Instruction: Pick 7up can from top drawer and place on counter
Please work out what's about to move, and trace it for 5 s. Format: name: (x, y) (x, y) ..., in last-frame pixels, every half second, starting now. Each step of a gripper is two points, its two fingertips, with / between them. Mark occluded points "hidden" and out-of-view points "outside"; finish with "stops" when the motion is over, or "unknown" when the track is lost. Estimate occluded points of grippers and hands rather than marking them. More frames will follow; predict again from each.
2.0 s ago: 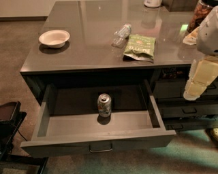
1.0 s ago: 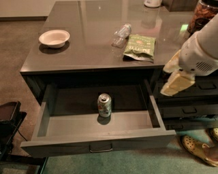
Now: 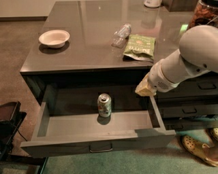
white gripper with yellow fingers: (136, 91)/(138, 86) (135, 93)/(137, 88) (127, 98)/(129, 93) (120, 100)/(122, 95) (117, 99)/(120, 95) (112, 106)/(122, 90) (108, 107)/(120, 89) (104, 108)/(117, 90) (100, 111)/(113, 90) (100, 110)/(111, 92) (100, 108)/(108, 94)

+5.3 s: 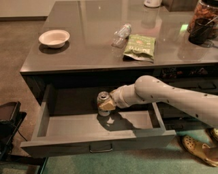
7up can: (104, 104) (99, 98) (94, 92) (84, 68) (81, 55) (81, 52) (84, 46) (90, 44) (94, 45) (97, 47) (98, 47)
white gripper with yellow fingers: (99, 107)/(106, 96) (94, 101)/(101, 89) (89, 96)/(95, 82) (79, 72)/(85, 56) (75, 60)/(82, 43) (75, 56)/(82, 40) (78, 50)/(85, 35) (83, 47)/(89, 35) (88, 47)/(93, 36) (90, 49)/(96, 38) (91, 50)/(97, 39)

